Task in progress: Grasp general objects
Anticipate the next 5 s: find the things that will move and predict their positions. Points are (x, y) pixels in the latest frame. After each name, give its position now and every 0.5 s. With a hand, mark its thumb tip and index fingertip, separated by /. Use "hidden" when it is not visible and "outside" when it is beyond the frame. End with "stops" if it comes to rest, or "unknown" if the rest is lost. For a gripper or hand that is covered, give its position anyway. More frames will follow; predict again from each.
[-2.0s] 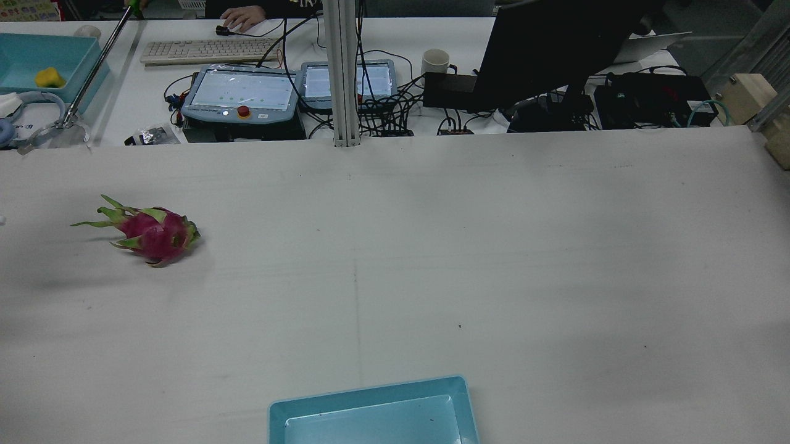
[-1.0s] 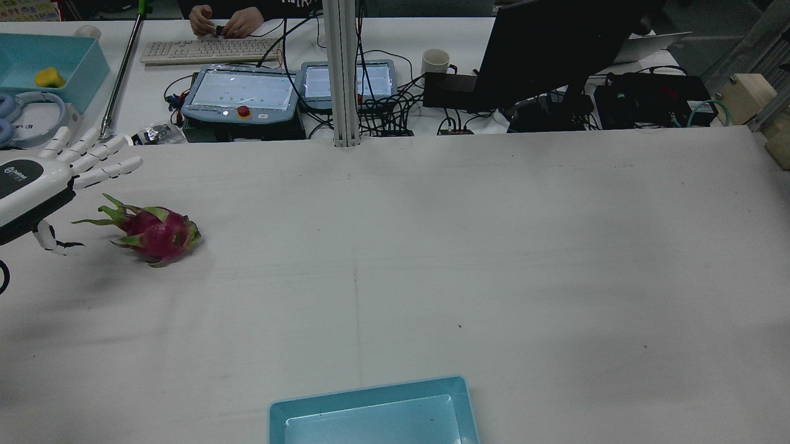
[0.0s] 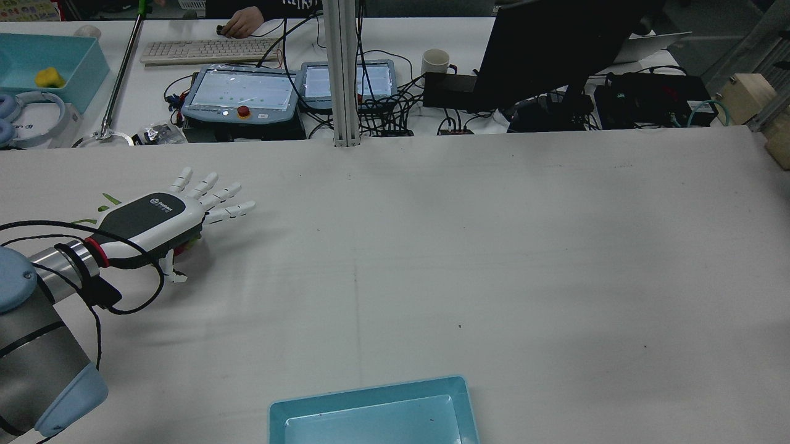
metal reacher tool with green handle: (121, 80) (120, 80) (107, 65) (91, 73) (96, 81) stops
white five-fingered robot hand: (185, 277)/(254, 205) (174, 276)/(241, 199) (169, 277)/(223, 197) (157, 267)/(211, 192) (151, 263)/(203, 189) (156, 261)/(196, 189) (157, 259)/(186, 199) (159, 263)/(191, 200) (159, 265)/(183, 217) (162, 268)/(186, 213) (163, 271)/(189, 205)
human hand on the left: outside (151, 6)/(156, 15) (153, 6)/(158, 16) (144, 5)/(149, 14) (143, 5)/(147, 15) outside (222, 23)/(220, 33) stops

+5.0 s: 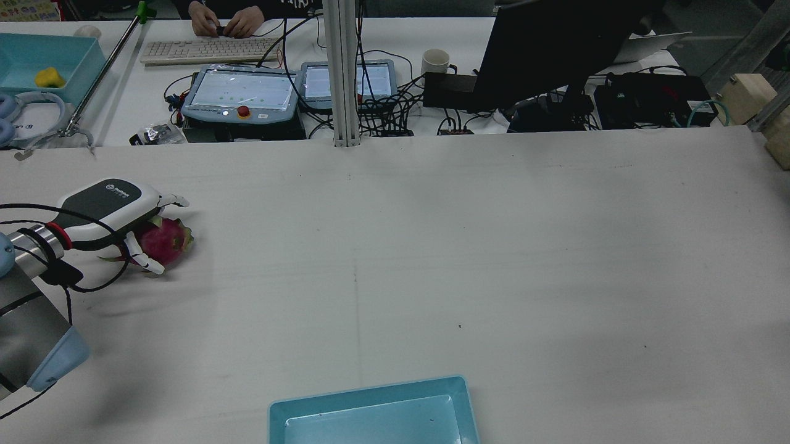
pink dragon fruit: (154, 239) (160, 234) (164, 227) (163, 218) (177, 221) (207, 226) (256, 239) (332, 329) (354, 392) (365, 407) (358, 439)
white five-fingered robot hand: (163, 271)/(189, 205) (170, 264)/(196, 193) (175, 255)/(201, 181) (177, 238)/(205, 169) (186, 240)/(226, 171) (213, 242)/(268, 181) (254, 251)/(316, 210) (328, 346)/(388, 301) (344, 421)/(413, 369) (343, 443)/(453, 332) (304, 443)/(458, 327)

